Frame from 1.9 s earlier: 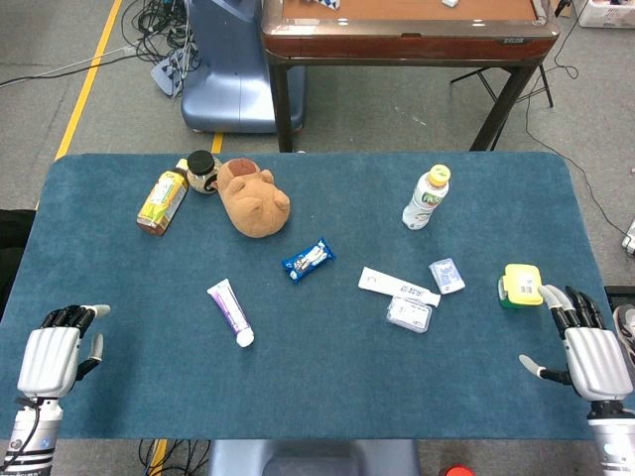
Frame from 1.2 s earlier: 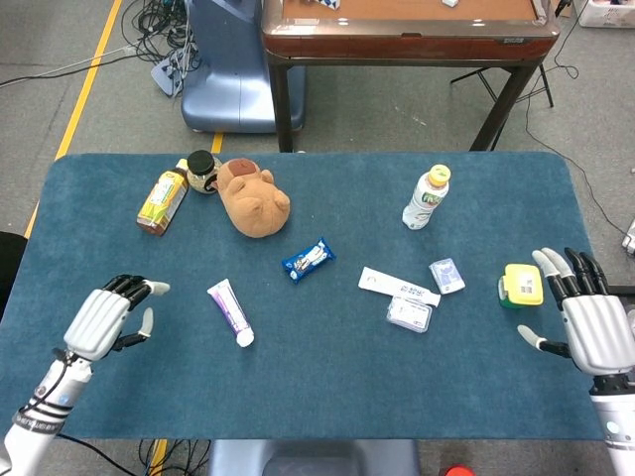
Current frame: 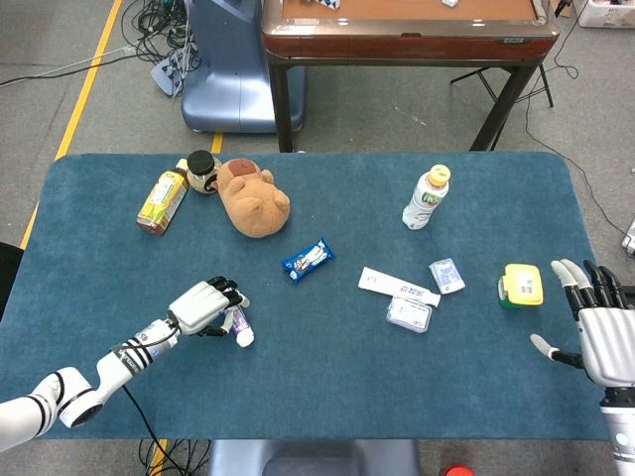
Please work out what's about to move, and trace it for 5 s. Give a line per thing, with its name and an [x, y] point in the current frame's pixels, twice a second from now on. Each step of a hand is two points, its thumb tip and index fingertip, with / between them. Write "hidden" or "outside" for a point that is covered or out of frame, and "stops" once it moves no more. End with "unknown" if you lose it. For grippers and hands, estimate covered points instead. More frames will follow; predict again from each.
purple and white toothpaste tube: [231, 312] [223, 317] [197, 330] [197, 330] [197, 330] [197, 330] [198, 329] [202, 324] [223, 316] [242, 307] [252, 299]
left robot hand: [230, 313]/[248, 304] [217, 316]/[234, 308] [187, 326]/[198, 318] [187, 338]/[202, 309] [191, 342]/[206, 310] [191, 341]/[203, 312] [192, 339]/[201, 316] [195, 332]/[201, 315] [217, 322]/[224, 307] [235, 312]/[243, 297] [246, 305]/[254, 291]
right robot hand: [531, 336]/[553, 262] [531, 338]/[553, 265] [530, 340]/[552, 267] [535, 345]/[558, 272] [539, 348]/[564, 275] [542, 350]/[568, 277] [543, 350]/[569, 278] [538, 349]/[562, 276] [488, 343]/[493, 272] [418, 341]/[403, 280] [342, 339]/[315, 292]

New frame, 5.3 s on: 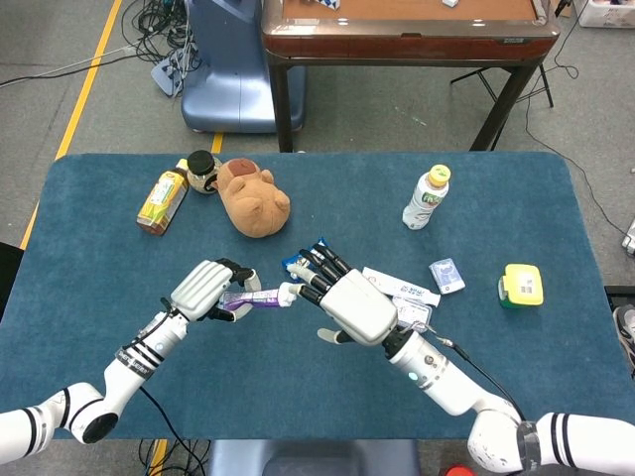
purple and white toothpaste tube: [255, 299] [254, 302] [253, 299] [251, 297] [251, 293] [252, 290] [254, 288] stops
left robot hand: [250, 304]/[258, 291] [250, 307]/[258, 294] [245, 303]/[251, 290] [242, 299]/[247, 286] [241, 295]/[245, 283] [242, 295]/[245, 283] [243, 293]/[246, 281] [244, 292]/[247, 279] stops
right robot hand: [317, 332]/[290, 288] [311, 332]/[284, 290] [317, 332]/[292, 288] [319, 333]/[296, 288] [315, 333]/[295, 288] [302, 331]/[287, 266] [283, 325]/[278, 243] [265, 314]/[267, 232] [253, 307]/[255, 226] [245, 303]/[248, 224] [242, 298]/[248, 220]

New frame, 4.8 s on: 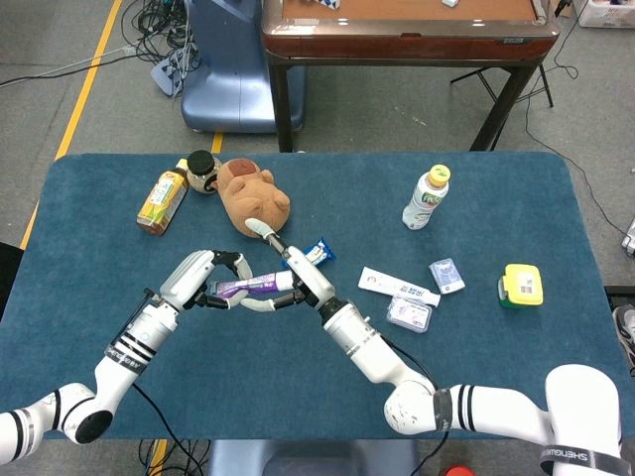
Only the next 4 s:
purple and white toothpaste tube: [253, 286] [252, 284] [251, 284] [251, 283] [244, 288] [239, 298] [237, 307] stops
left robot hand: [247, 291]/[249, 278] [247, 288]/[246, 276] [246, 289]/[246, 277] [245, 289]/[245, 277] [239, 293]/[239, 282] [236, 302]/[238, 292] [228, 304]/[239, 284] [187, 295]/[202, 261] [144, 292]/[152, 255]
right robot hand: [241, 300]/[246, 221] [243, 296]/[250, 217] [242, 292]/[249, 212] [244, 295]/[247, 213] [264, 294]/[267, 207] [313, 291]/[317, 202] [357, 291]/[362, 205] [412, 298]/[420, 218] [458, 308]/[470, 233]

